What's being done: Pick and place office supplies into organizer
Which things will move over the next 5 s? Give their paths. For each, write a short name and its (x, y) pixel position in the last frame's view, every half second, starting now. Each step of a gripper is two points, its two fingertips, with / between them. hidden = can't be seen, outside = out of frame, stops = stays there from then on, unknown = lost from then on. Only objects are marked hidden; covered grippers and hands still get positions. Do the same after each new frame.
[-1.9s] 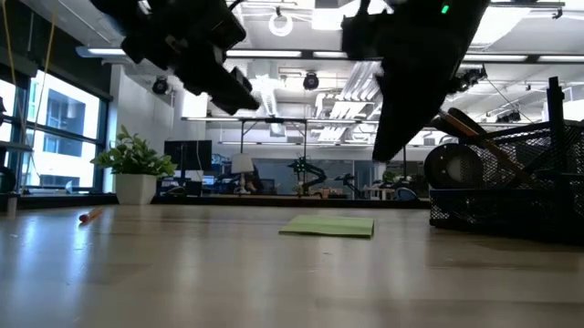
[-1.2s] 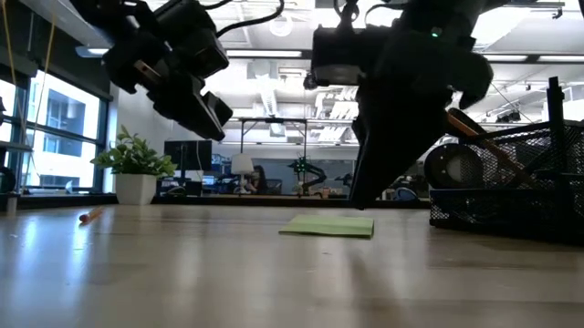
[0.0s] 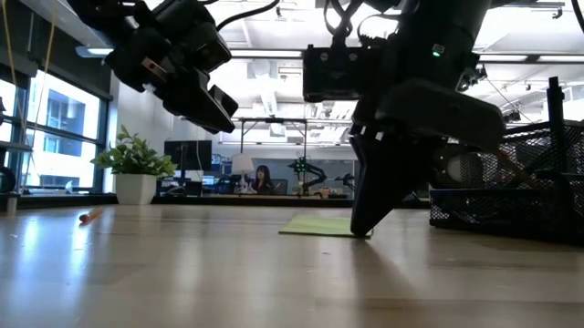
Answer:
green sticky note pad: (328, 226) (325, 226) (325, 226) (325, 226) (325, 226) (325, 226) (325, 226) (342, 210) (506, 149) (573, 93) (579, 162)
robot's left gripper: (230, 129)/(229, 128) (231, 128)/(229, 127) (231, 128)/(230, 127) (231, 128)/(230, 127) (230, 129)/(228, 128) (211, 142)/(210, 142) (192, 132)/(190, 132) (188, 139)/(187, 138) (186, 140)/(184, 140) (191, 133)/(190, 133) (191, 132)/(189, 131)
robot's right gripper: (358, 235)/(358, 234) (365, 236)/(364, 234) (357, 245)/(356, 241) (360, 223)/(360, 223) (365, 205)/(365, 203) (301, 209)/(304, 204) (315, 237)/(316, 233) (330, 207)/(329, 207) (465, 145)/(464, 146) outside outside

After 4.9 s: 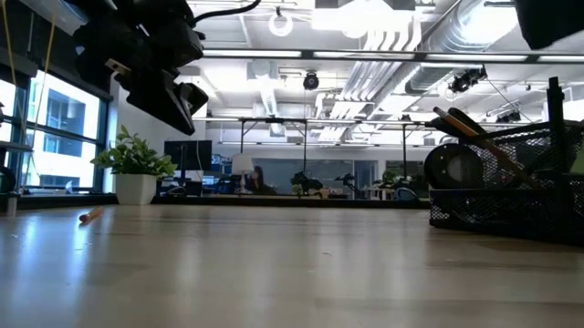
robot's left gripper: (190, 132)/(189, 131) (191, 131)/(190, 131) (191, 131)/(190, 131) (196, 130)/(194, 129) (206, 117)/(205, 117) (159, 98)/(159, 97) (138, 131)/(135, 127) (153, 124)/(135, 116) (125, 143)/(104, 143) (96, 171)/(68, 172) (106, 197)/(77, 200)
robot's right gripper: outside outside outside outside outside/(467, 1) (319, 49)/(322, 56) (287, 66)/(289, 72) (289, 68)/(289, 73) (323, 81)/(320, 87) (330, 71)/(326, 79) (330, 71)/(326, 79)

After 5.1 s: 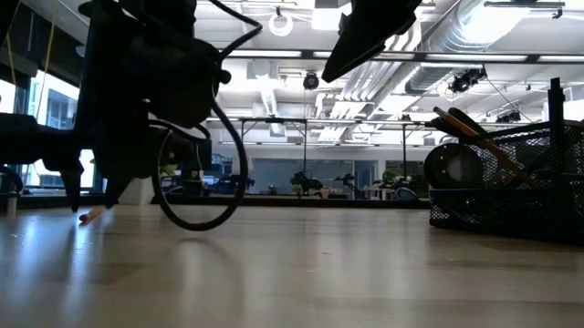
orange pencil: (90, 215) (90, 215) (85, 215) (156, 162) (220, 142) (274, 171) (313, 197) (288, 210) (269, 216) (262, 215) (261, 214)
robot's left gripper: (104, 205)/(74, 207) (98, 216)/(74, 219) (88, 217)/(79, 218) (159, 186)/(156, 185) (237, 62)/(237, 62) outside outside outside (230, 139)/(228, 138) (229, 207)/(227, 206) (222, 218)/(221, 219)
robot's right gripper: (330, 72)/(326, 80) (330, 72)/(326, 80) (331, 72)/(327, 81) (429, 55)/(424, 67) (442, 25)/(437, 38) outside/(380, 0) outside (356, 36)/(354, 50) (307, 56)/(308, 64) (320, 40)/(318, 51) (319, 41)/(317, 51)

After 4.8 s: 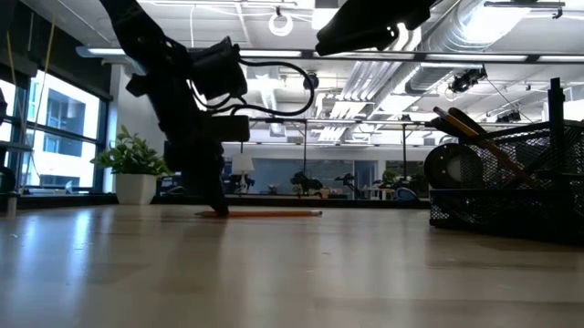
orange pencil: (259, 214) (265, 215) (270, 215) (272, 216) (274, 216) (276, 217) (276, 217) (276, 217) (276, 217) (279, 217) (284, 188)
robot's left gripper: (225, 213)/(224, 215) (223, 220)/(223, 221) (229, 214)/(229, 214) (230, 214)/(230, 214) (234, 211)/(234, 211) (222, 209)/(222, 209) (231, 196)/(226, 198) (223, 202)/(214, 205) (221, 216)/(217, 218) (215, 227)/(213, 228) (210, 215)/(210, 215)
robot's right gripper: (319, 41)/(318, 51) (329, 85)/(328, 88) (329, 164)/(329, 162) (328, 216)/(326, 211) (333, 163)/(332, 162) (339, 172)/(337, 171) (336, 170)/(335, 170) (336, 169)/(335, 168) (335, 168)/(334, 168) (338, 167)/(336, 167) (357, 164)/(354, 164)

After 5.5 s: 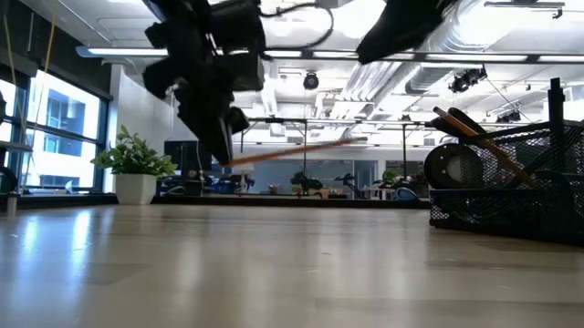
orange pencil: (290, 152) (277, 100) (264, 47) (254, 5) hidden (411, 215) (413, 221) (416, 227) (420, 227) (426, 226) (428, 226)
robot's left gripper: (226, 166)/(226, 166) (246, 97)/(245, 97) (247, 37)/(247, 37) (248, 21)/(248, 21) (249, 23)/(249, 23) (249, 29)/(249, 28) (243, 72)/(243, 71) (244, 110)/(240, 106) (201, 111)/(200, 110) (193, 118)/(192, 118) (193, 117)/(193, 117)
robot's right gripper: (354, 58)/(355, 64) (383, 22)/(387, 29) outside outside outside outside (299, 46)/(304, 60) (332, 173)/(338, 173) (329, 210)/(336, 208) (339, 226)/(345, 223) (366, 201)/(372, 198)

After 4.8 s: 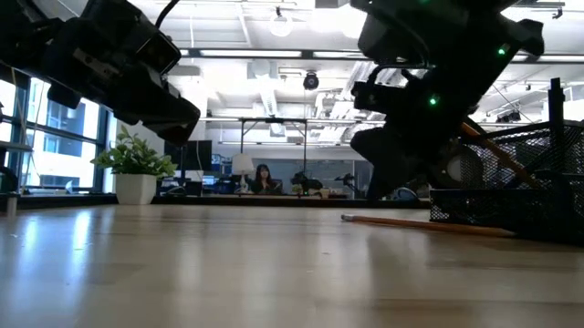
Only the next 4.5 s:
orange pencil: (428, 226) (428, 226) (406, 227) (387, 233) (388, 234) (389, 234) (390, 235) (433, 159) (476, 82) (502, 36)
robot's right gripper: (368, 199)/(374, 196) (370, 213)/(376, 211) (344, 226)/(352, 225) (312, 240)/(319, 239) (320, 258)/(326, 254) (319, 266)/(327, 261) (318, 260)/(319, 259) (316, 158)/(317, 158) (432, 8)/(433, 9) (424, 34)/(426, 34)

